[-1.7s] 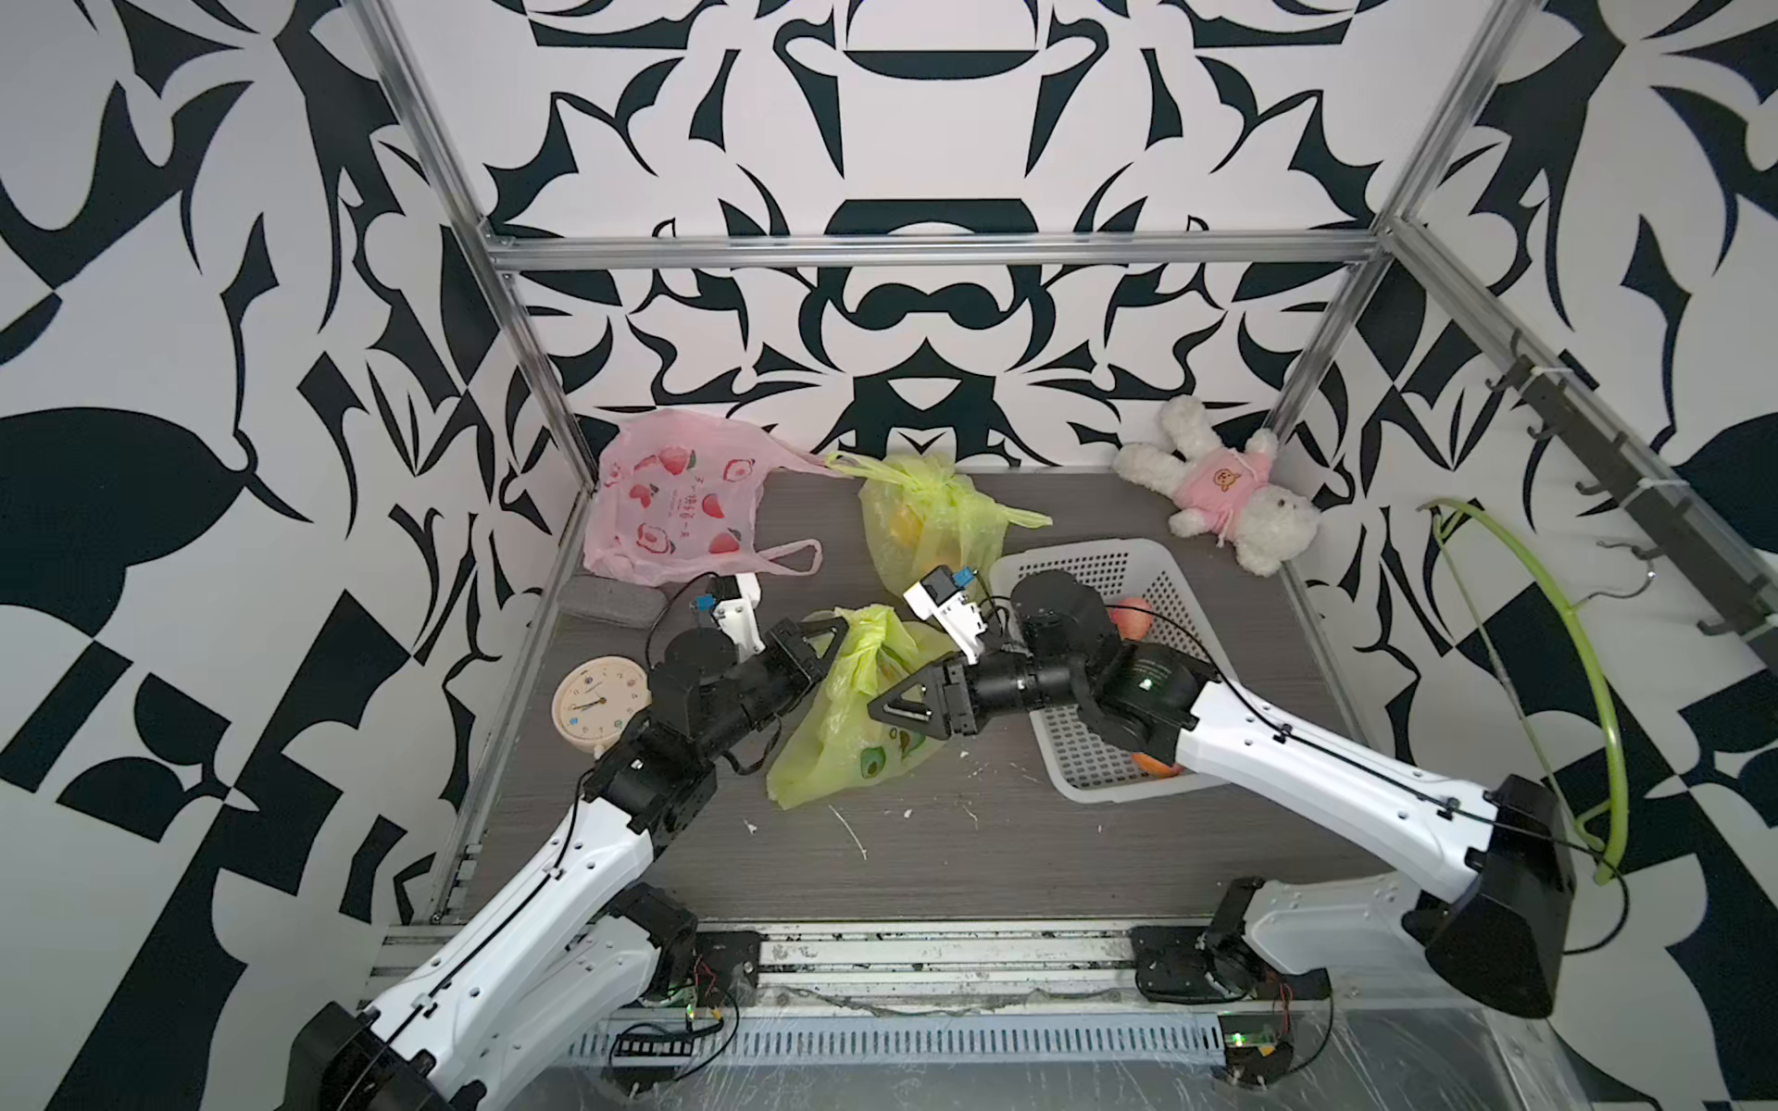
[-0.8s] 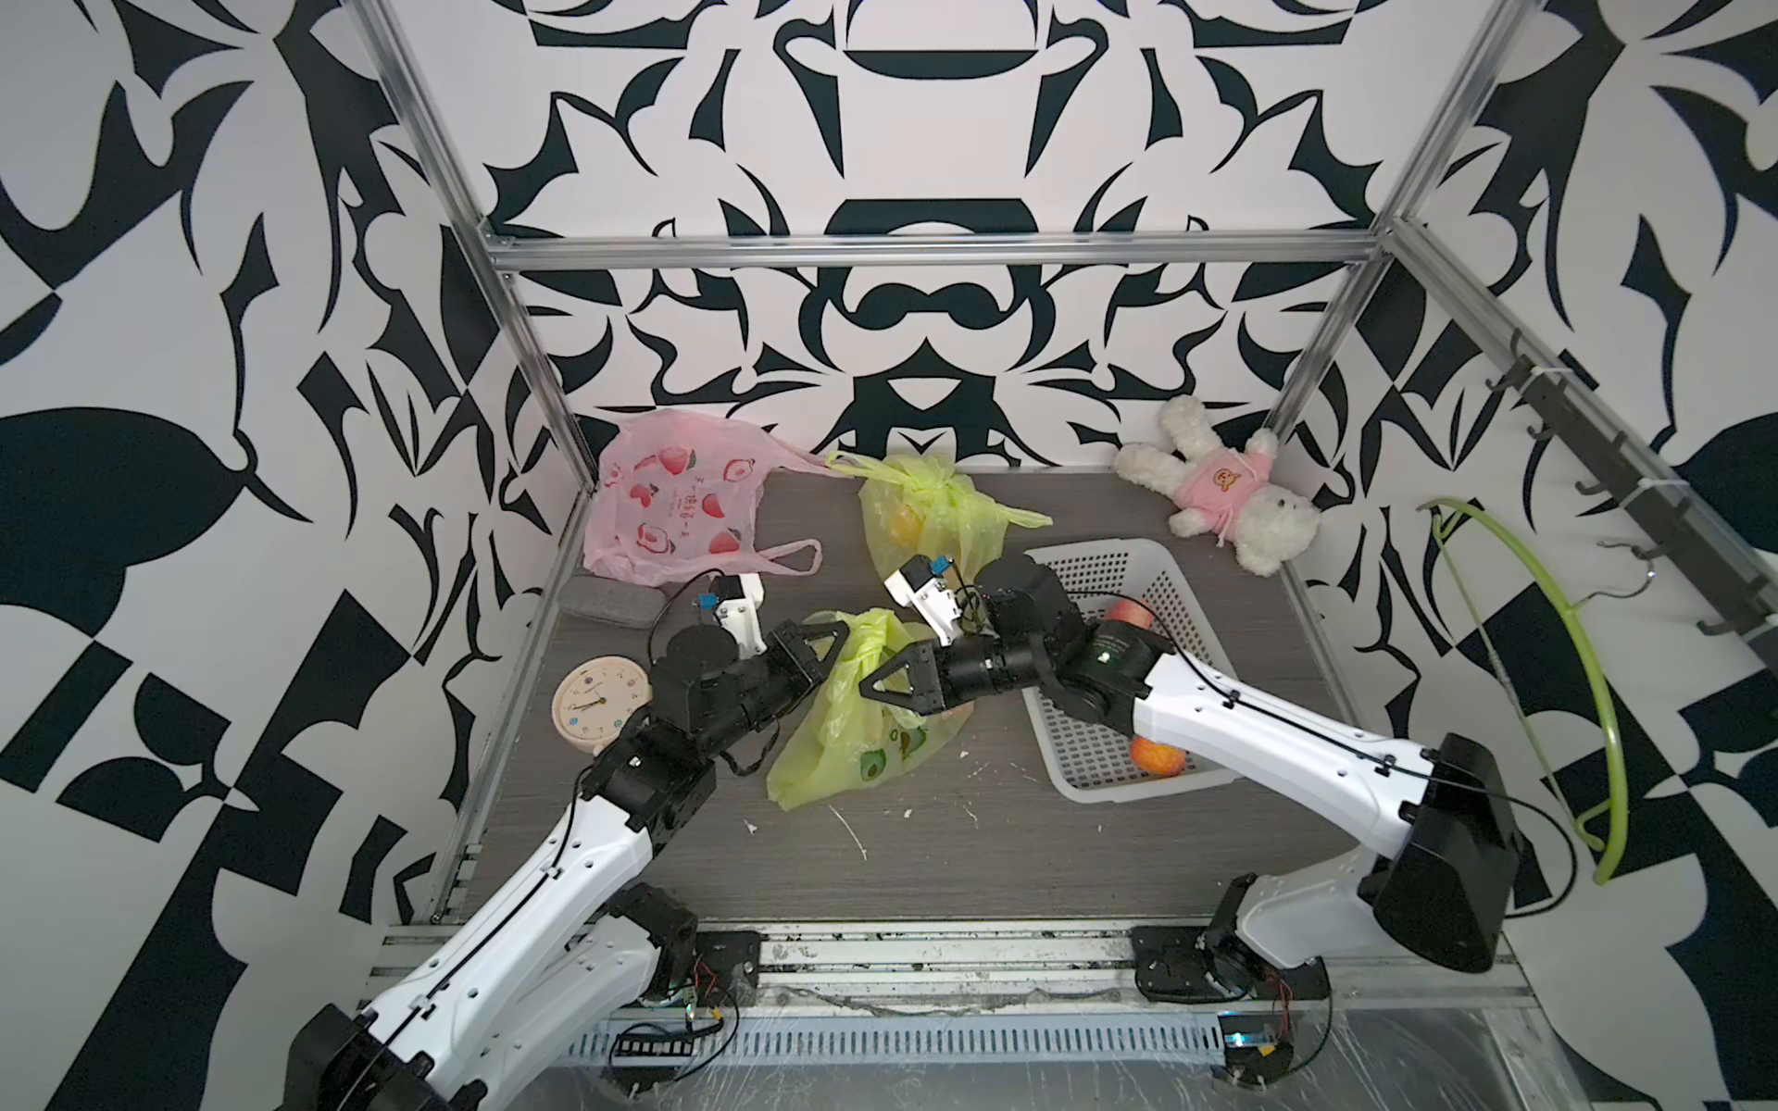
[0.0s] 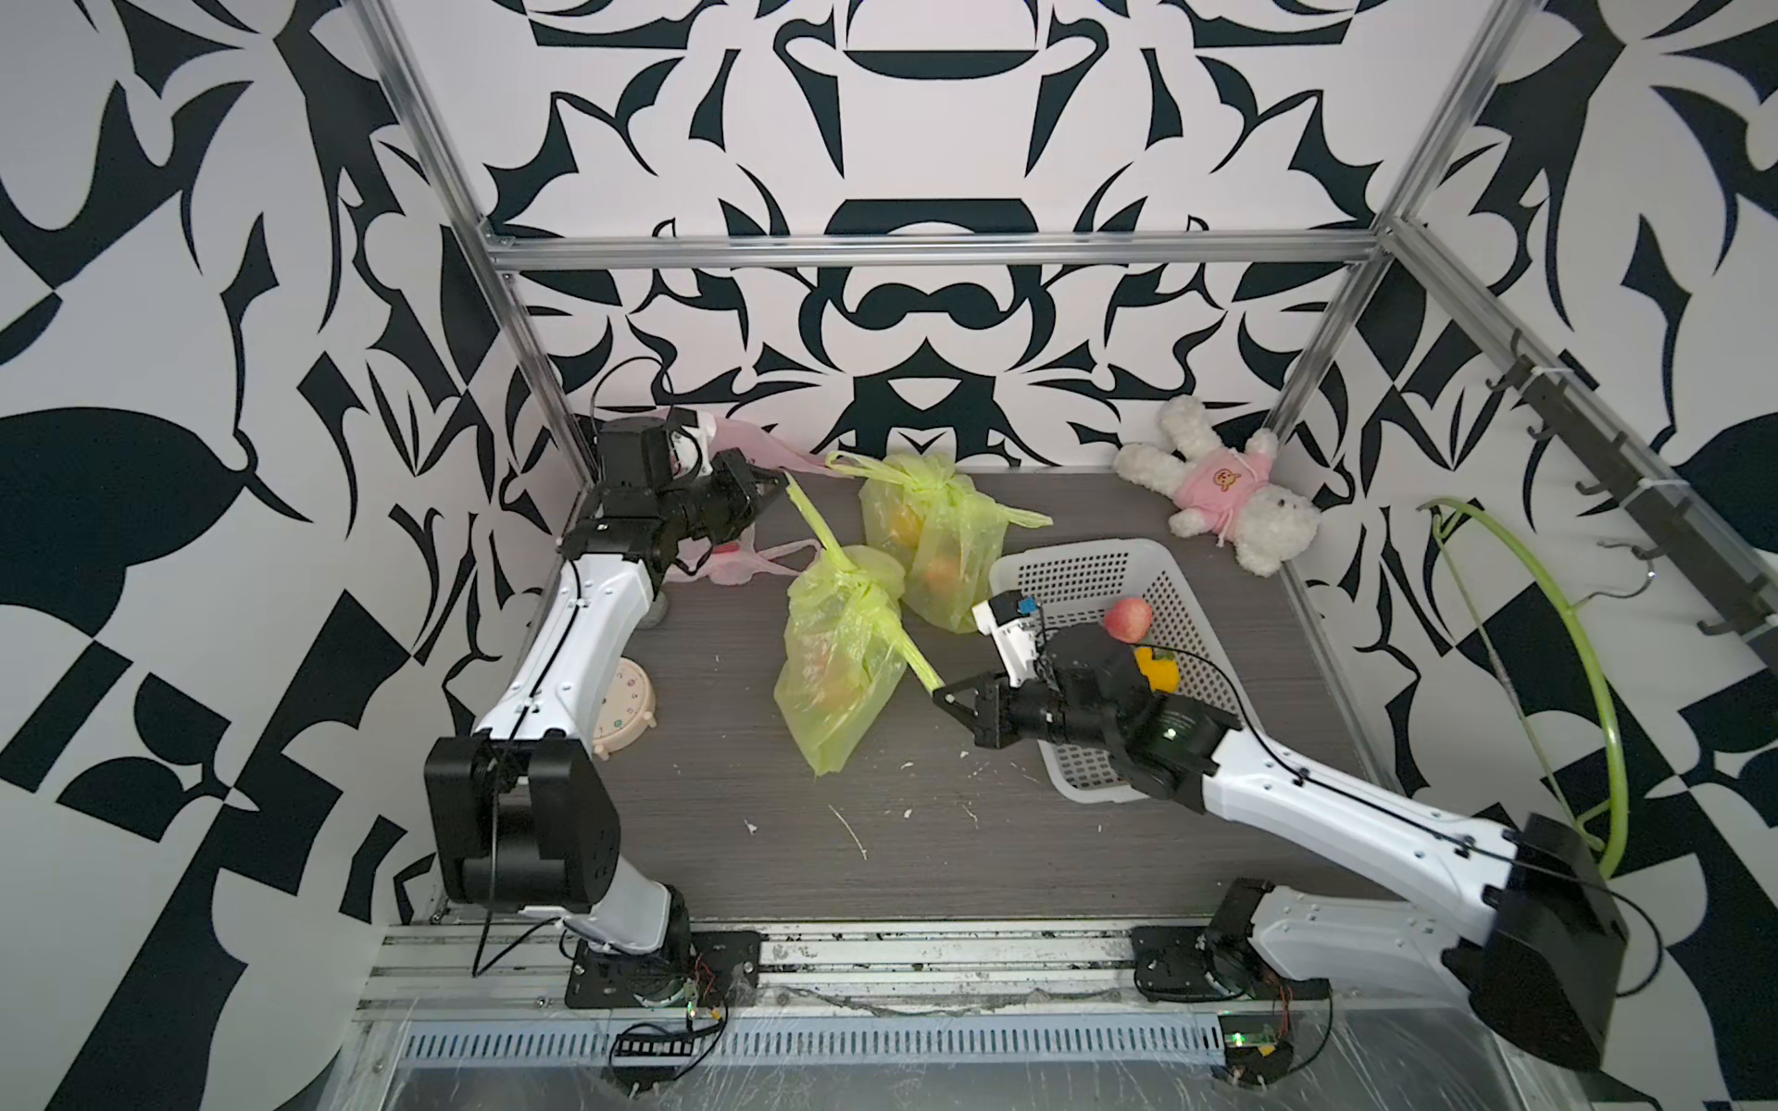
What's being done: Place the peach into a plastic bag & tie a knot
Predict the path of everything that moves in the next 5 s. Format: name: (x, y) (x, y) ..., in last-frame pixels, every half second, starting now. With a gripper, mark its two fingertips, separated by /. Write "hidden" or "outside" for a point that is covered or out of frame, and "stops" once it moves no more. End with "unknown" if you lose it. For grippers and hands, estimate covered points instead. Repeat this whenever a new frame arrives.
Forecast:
yellow-green plastic bag: (842, 650) (845, 613) (849, 576) (850, 561) (850, 561) (853, 565) (856, 568) (858, 572) hidden hidden (853, 561)
pink printed plastic bag: (683, 500) (683, 500) (683, 500) (683, 500) (683, 500) (683, 503) (682, 506) (681, 508) (794, 578) (810, 627) (831, 678)
left gripper: (783, 475)/(786, 483) (773, 480)/(777, 495) (763, 484)/(768, 506) (757, 495)/(759, 521) (756, 511)/(750, 539) (740, 509)/(737, 531) (724, 507)/(724, 524) (708, 506)/(711, 517) (718, 494)/(725, 507) (778, 512)/(785, 531) (848, 565)/(851, 591)
right gripper: (933, 689)/(933, 700) (935, 638)/(936, 649) (936, 587)/(938, 598) (945, 569)/(947, 580) (959, 572)/(961, 583) (943, 571)/(945, 584) (927, 570)/(930, 585) (911, 569)/(914, 586) (923, 528)/(928, 554) (925, 573)/(932, 600) (988, 617)/(997, 647)

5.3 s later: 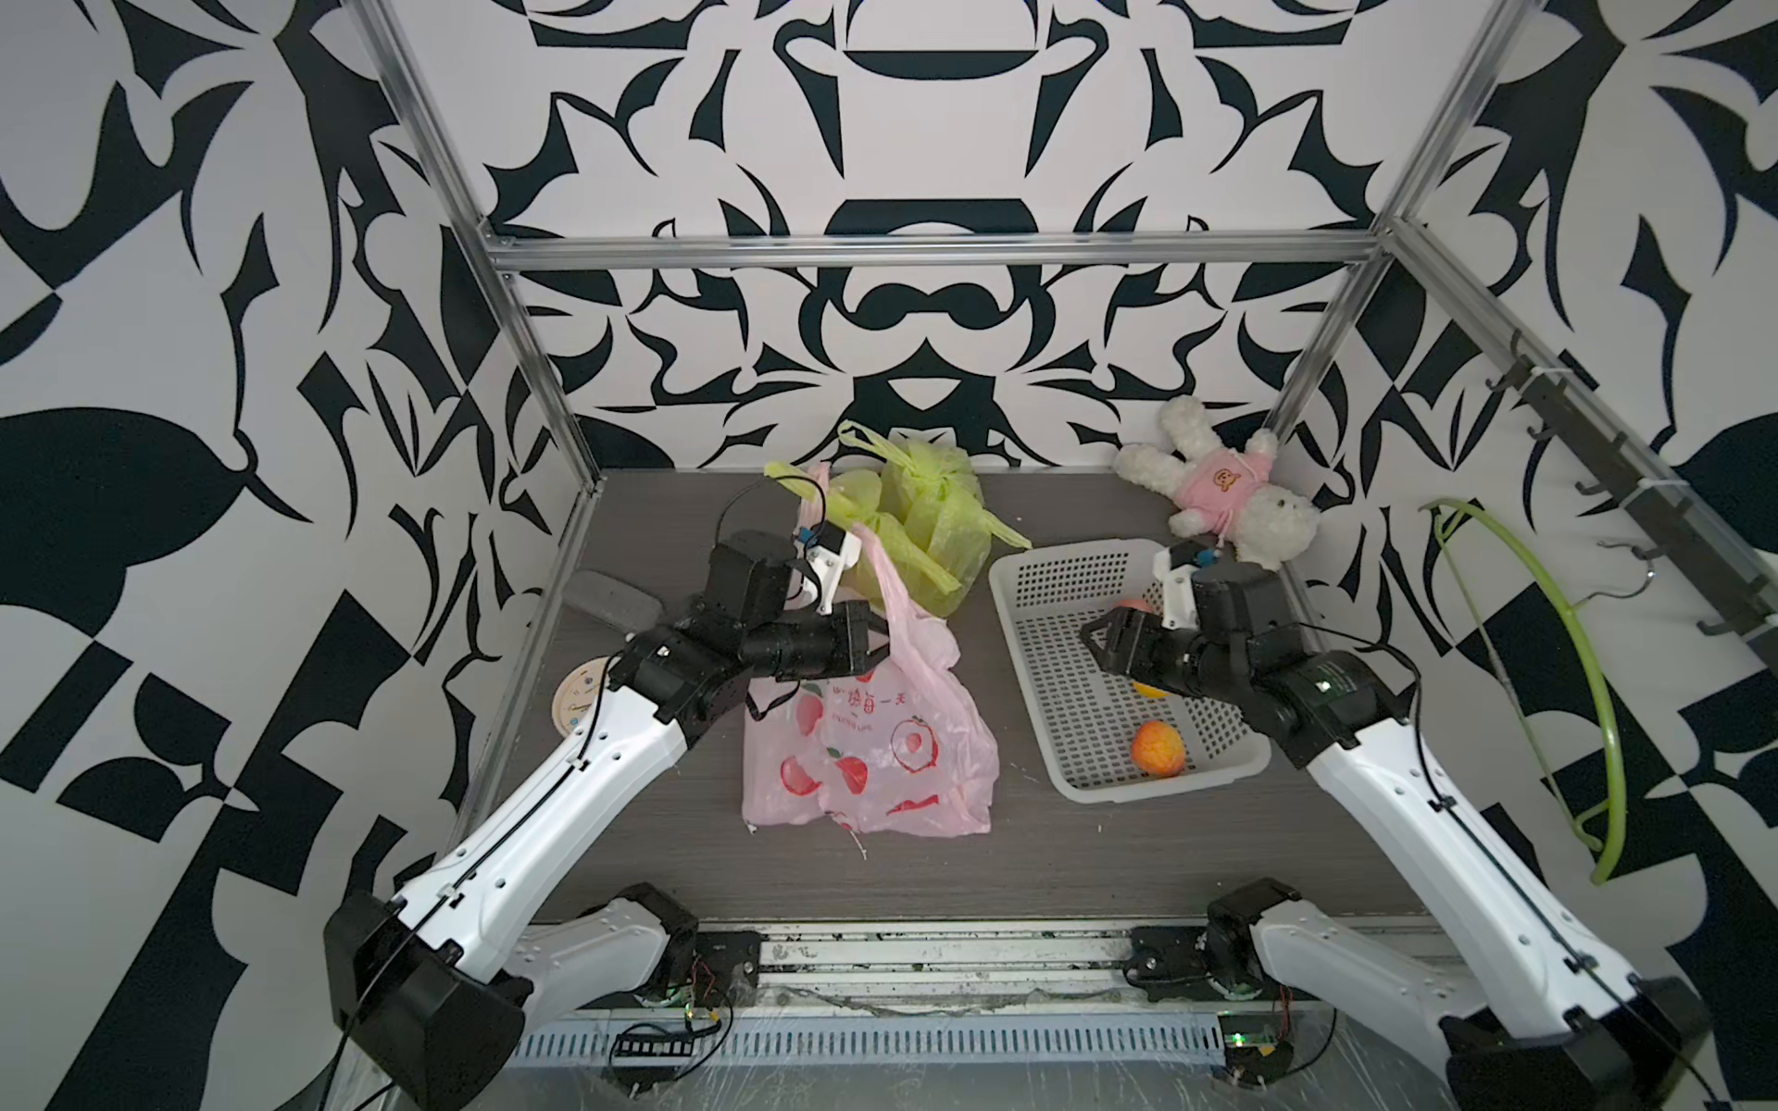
pink printed plastic bag: (870, 717) (831, 767) (827, 765) (824, 762) (822, 763) (843, 763) (902, 771) (931, 797) (920, 805) (906, 783) (889, 783)
pink peach: (1128, 619) hidden (1120, 615) (1111, 605) (1090, 589) (1022, 532) (1050, 516) (1082, 549) (1003, 617) hidden hidden
left gripper: (886, 622)/(886, 653) (856, 680)/(856, 700) (848, 685)/(848, 699) (838, 690)/(838, 704) (834, 695)/(834, 709) (831, 690)/(831, 705) (862, 661)/(861, 681) (954, 707)/(945, 727) (939, 742)/(925, 758) (925, 739)/(911, 755) (920, 750)/(906, 769)
right gripper: (1084, 622)/(1092, 658) (1106, 603)/(1100, 633) (1094, 608)/(1136, 626) (1081, 602)/(1131, 615) (1067, 583)/(1106, 599) (1008, 524)/(1012, 549) (1036, 508)/(1041, 533) (1066, 538)/(1072, 563) (983, 608)/(995, 633) (961, 686)/(967, 714) (950, 672)/(961, 711)

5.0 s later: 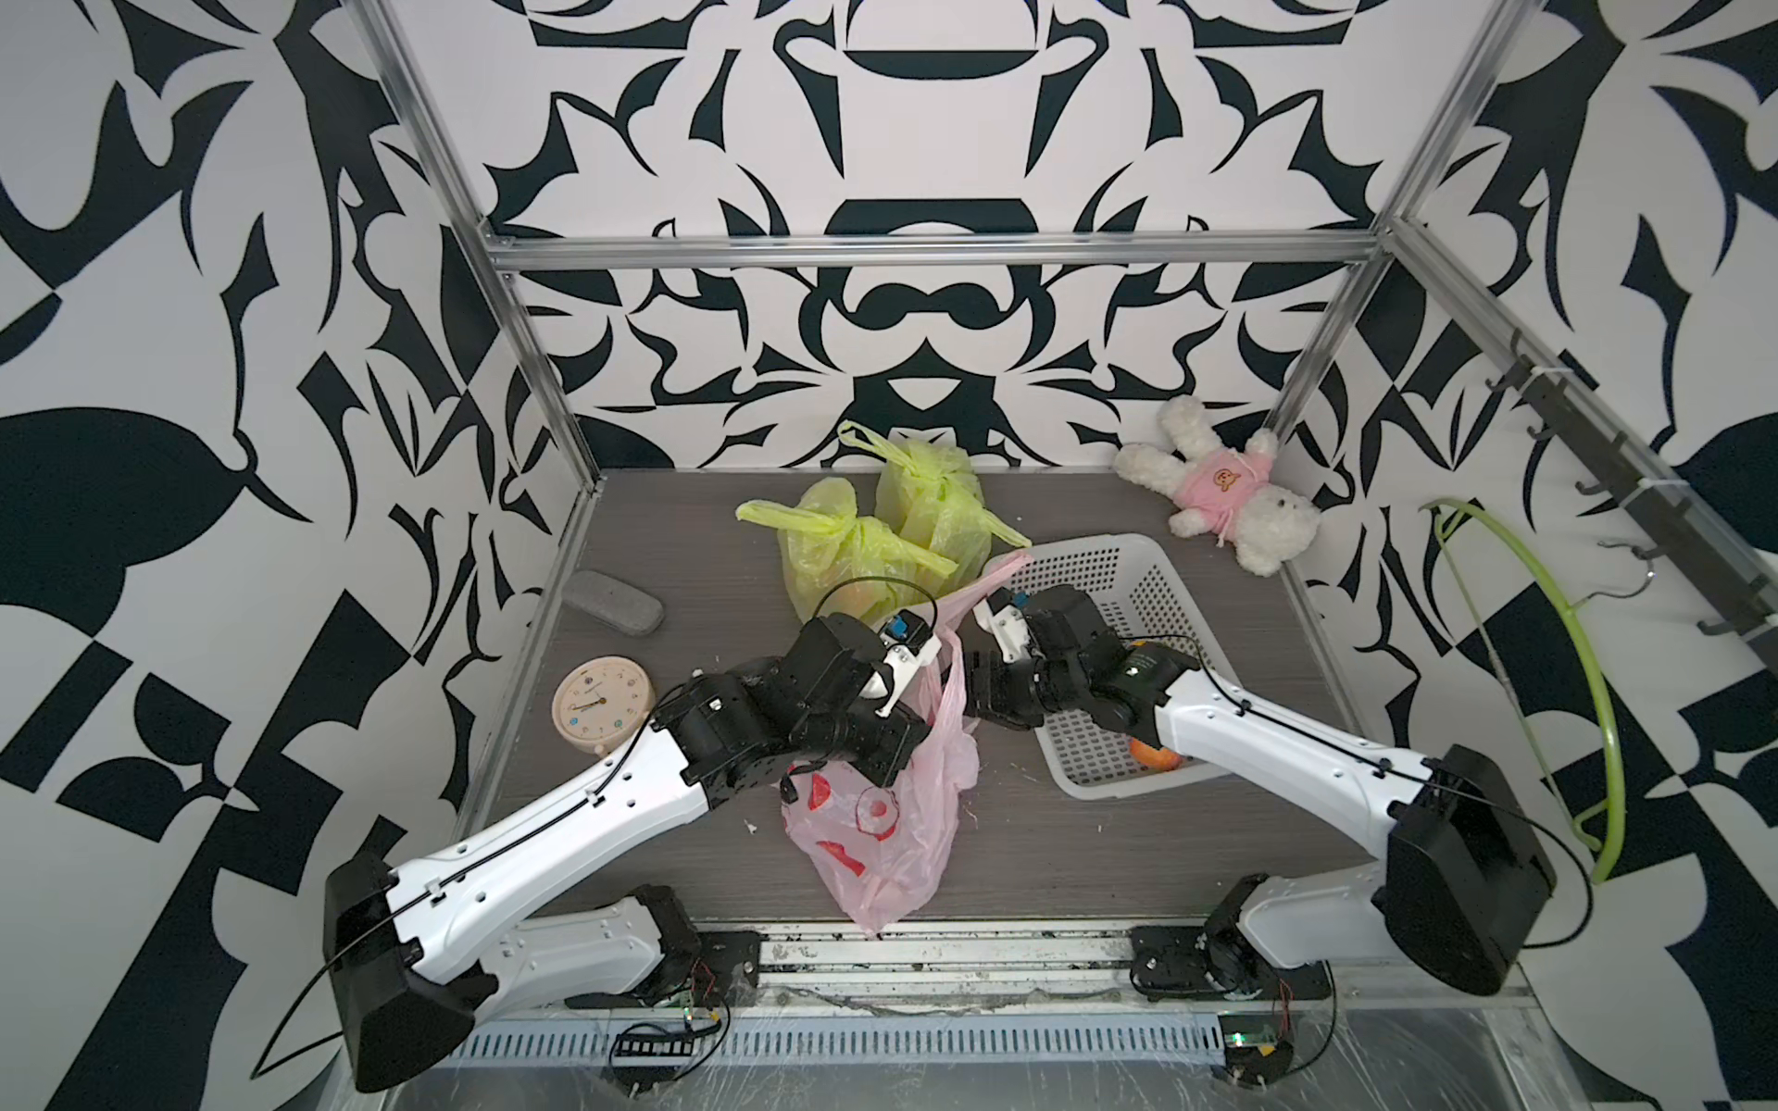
yellow peach: (1147, 667) hidden (1147, 667) (1147, 667) (1108, 657) (1033, 640) (966, 694) hidden hidden hidden hidden
orange peach: (1156, 742) (1156, 742) (1156, 742) (1156, 742) (1156, 742) (1156, 742) (1156, 742) (1156, 742) (1156, 742) (1152, 742) (1102, 688)
right gripper: (950, 672)/(961, 711) (1031, 628)/(1056, 680) (1107, 634)/(1119, 676) (1111, 661)/(1156, 683) (1072, 643)/(1116, 668) (1007, 621)/(1026, 656) (948, 638)/(971, 683) (994, 622)/(1012, 658) (1100, 699)/(1150, 725) (1116, 729)/(1177, 746) (1077, 674)/(1116, 701)

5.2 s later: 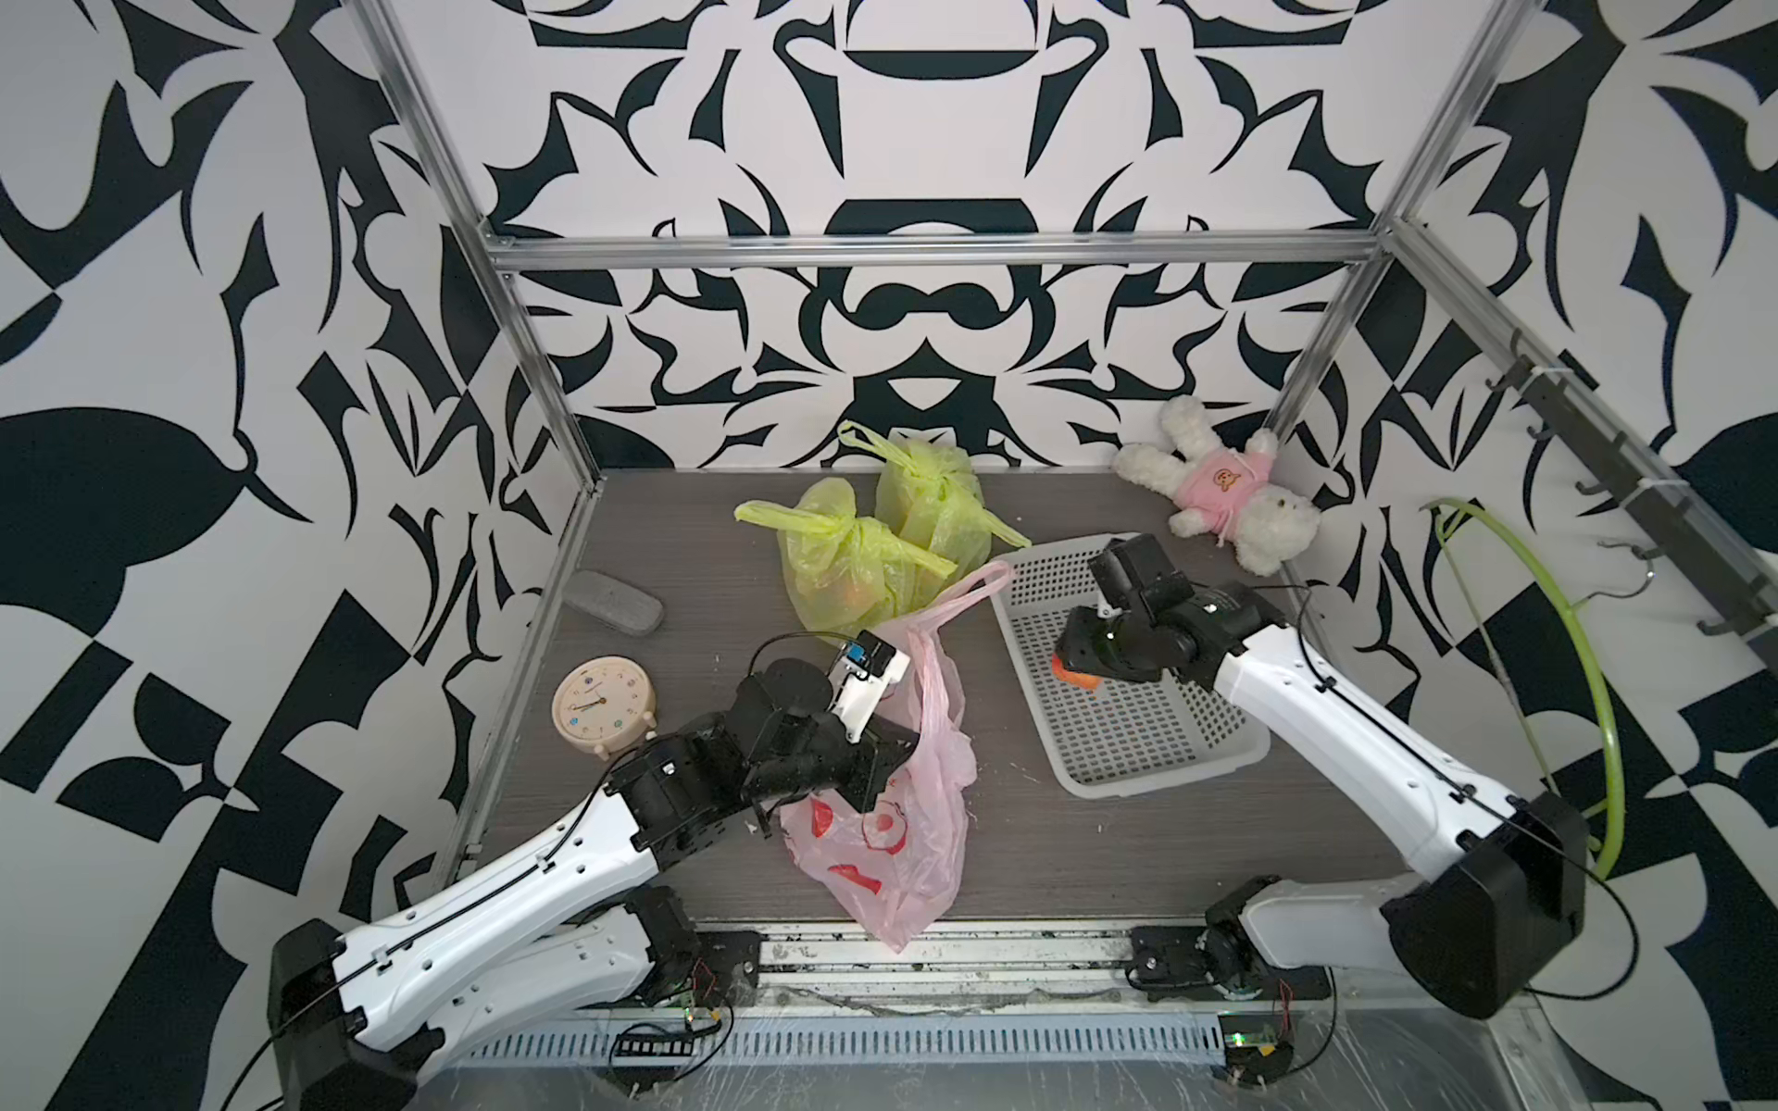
pink printed plastic bag: (889, 783) (884, 789) (878, 795) (871, 798) (870, 802) (870, 803) (862, 792) (849, 777) (896, 773) (902, 780) (879, 800)
orange peach: (1078, 661) (959, 650) hidden hidden hidden hidden hidden hidden hidden hidden hidden
left gripper: (917, 742)/(906, 767) (915, 740)/(904, 765) (907, 735)/(896, 760) (894, 737)/(886, 760) (887, 744)/(882, 764) (881, 737)/(893, 759) (857, 699)/(910, 736) (848, 636)/(914, 695) (909, 623)/(950, 663) (942, 655)/(945, 668) (905, 704)/(907, 715)
right gripper: (1058, 644)/(1086, 678) (929, 641)/(951, 671) (912, 657)/(934, 693) (915, 654)/(935, 690) (908, 641)/(924, 659) (875, 646)/(886, 661) (885, 645)/(890, 656) (885, 632)/(887, 643) (892, 623)/(895, 635) (900, 602)/(904, 615) (930, 531)/(943, 556)

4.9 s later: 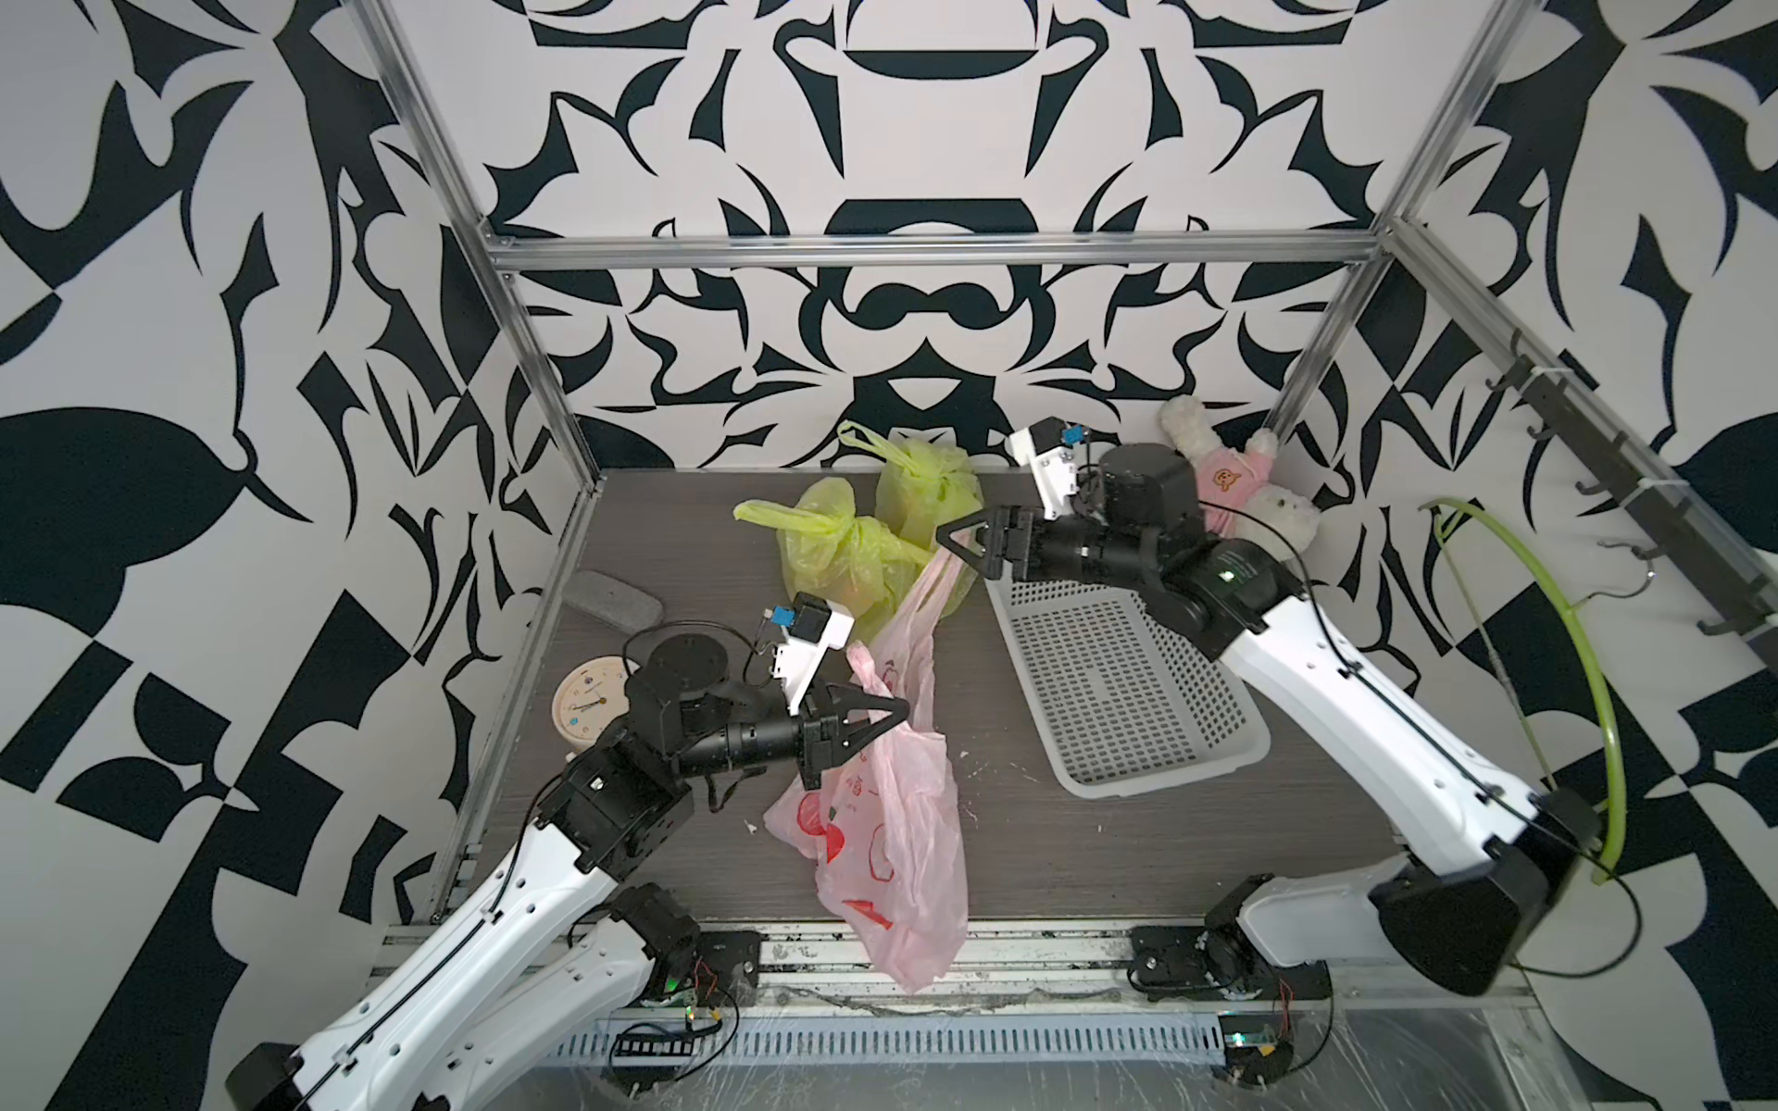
pink printed plastic bag: (881, 797) (876, 805) (878, 805) (879, 804) (887, 780) (906, 705) (892, 715) (914, 712) (903, 717) stops
left gripper: (906, 703)/(908, 714) (903, 705)/(904, 717) (903, 705)/(906, 717) (902, 706)/(905, 717) (886, 692)/(888, 703) (831, 623)/(833, 634) (848, 606)/(848, 617) (862, 620)/(864, 631) stops
right gripper: (936, 528)/(947, 550) (941, 533)/(957, 567) (967, 530)/(985, 567) (947, 552)/(966, 577) (974, 554)/(982, 567) (1029, 551)/(1033, 562) (950, 595)/(953, 607) (927, 537)/(933, 551) (866, 554)/(873, 570) (830, 565)/(838, 580) (815, 567)/(823, 581)

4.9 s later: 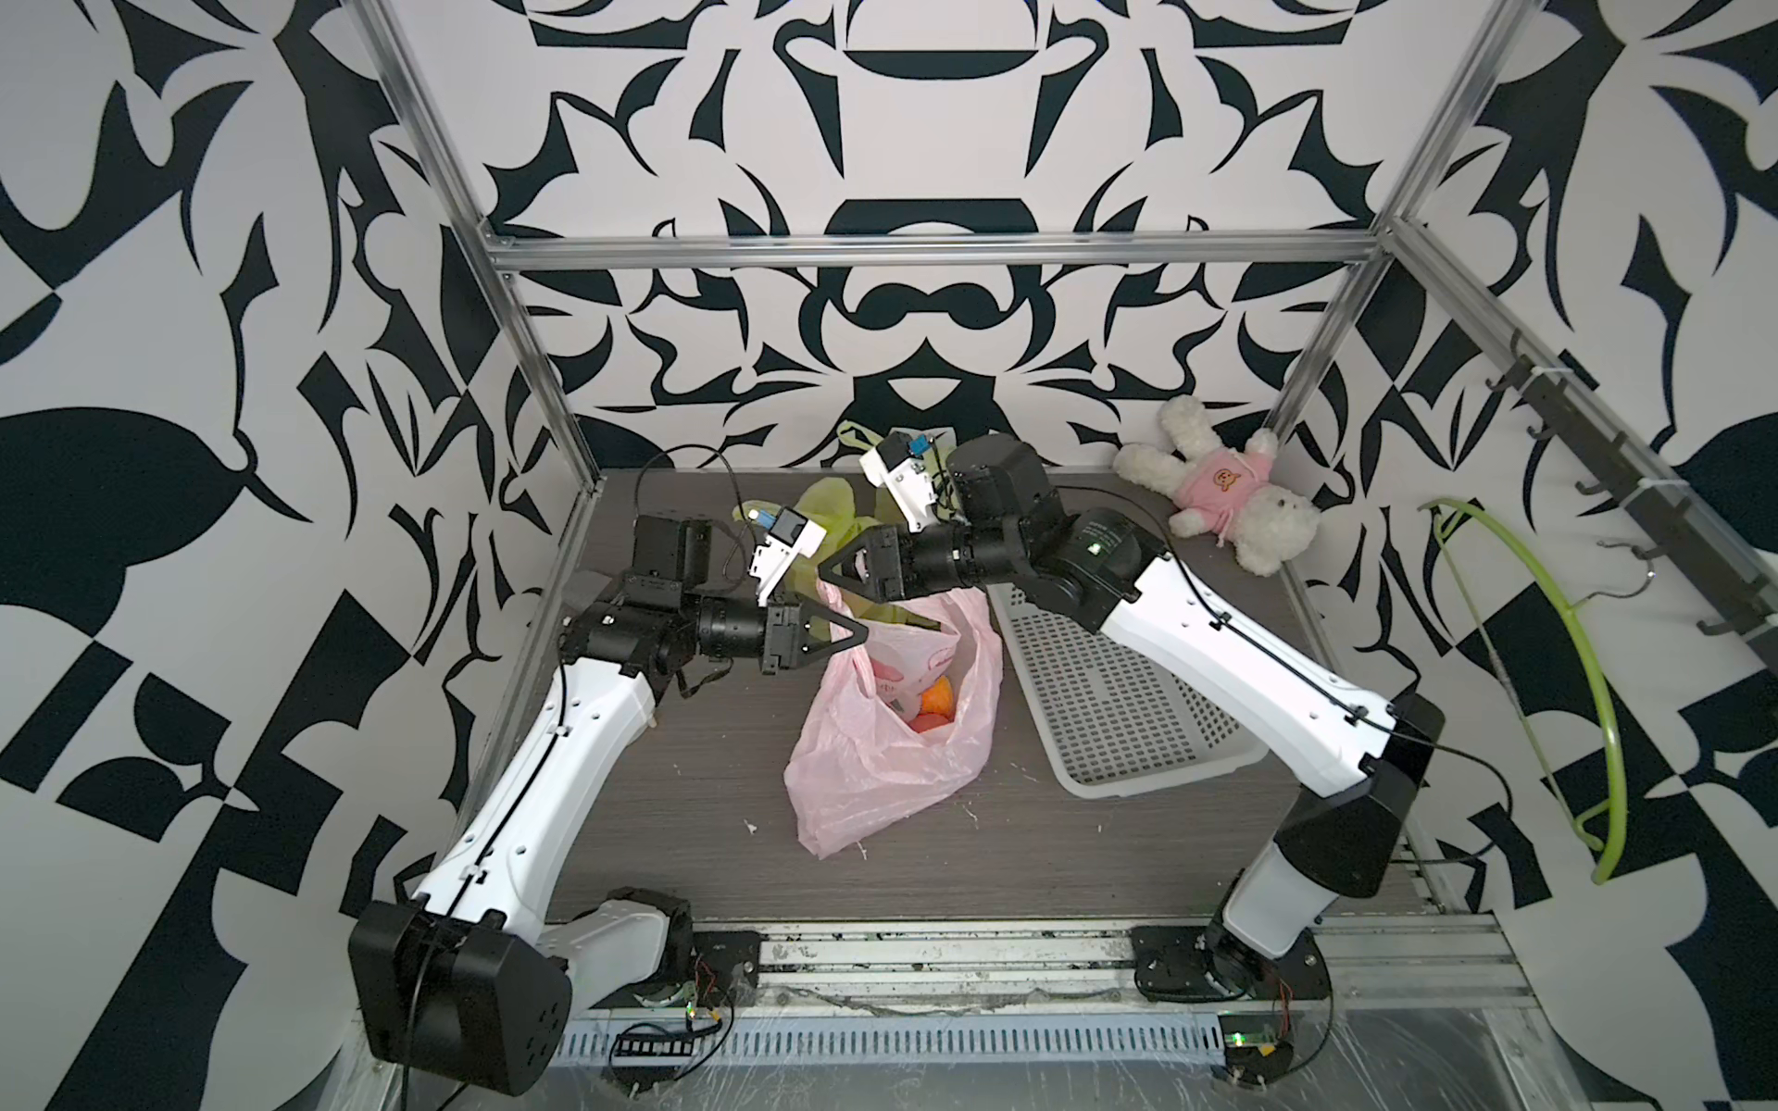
pink printed plastic bag: (892, 719) (889, 719) (878, 722) (858, 719) (850, 708) (834, 692) (847, 708) stops
orange peach: (936, 697) (933, 697) (906, 694) (892, 703) hidden (883, 694) hidden hidden hidden hidden hidden
left gripper: (867, 628)/(867, 636) (867, 628)/(867, 636) (864, 622)/(872, 642) (806, 594)/(847, 633) (814, 597)/(878, 647) (789, 594)/(836, 636) (817, 592)/(850, 625) (818, 611)/(826, 619) (809, 609)/(818, 617) (801, 597)/(812, 605) (795, 589)/(806, 597)
right gripper: (817, 567)/(825, 580) (808, 569)/(817, 583) (811, 567)/(817, 575) (850, 531)/(853, 542) (817, 539)/(819, 550) (822, 536)/(825, 547) (817, 542)/(819, 553) (912, 538)/(915, 549) (990, 588)/(993, 600) (1006, 624)/(1011, 643) (947, 644)/(953, 672)

